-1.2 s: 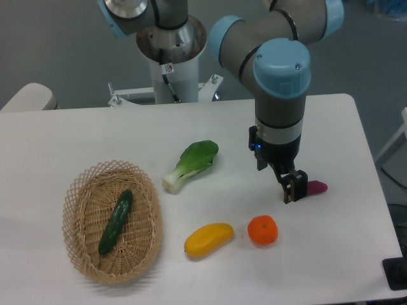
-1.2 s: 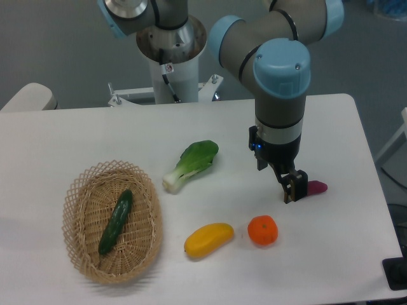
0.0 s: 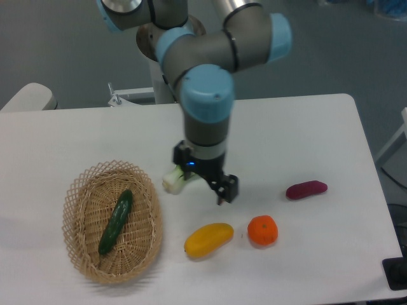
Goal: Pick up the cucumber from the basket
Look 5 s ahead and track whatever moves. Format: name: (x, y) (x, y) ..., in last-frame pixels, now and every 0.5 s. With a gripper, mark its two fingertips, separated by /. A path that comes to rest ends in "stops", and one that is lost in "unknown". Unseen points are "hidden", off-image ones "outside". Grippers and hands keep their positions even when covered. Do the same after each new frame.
green cucumber: (116, 222) (116, 222) (116, 222) (116, 222) (116, 222) (115, 222) (114, 222) (132, 230) (195, 229) (271, 204) (288, 196)
gripper: (223, 203)/(193, 179) (171, 196)/(138, 178) (143, 211)/(111, 197) (138, 220)/(107, 206) (134, 220)/(105, 206) (133, 221)/(104, 207) (125, 220)/(114, 215) (123, 224)/(114, 220) (217, 225)/(207, 219) (282, 204)/(272, 196) (302, 196)/(294, 187)

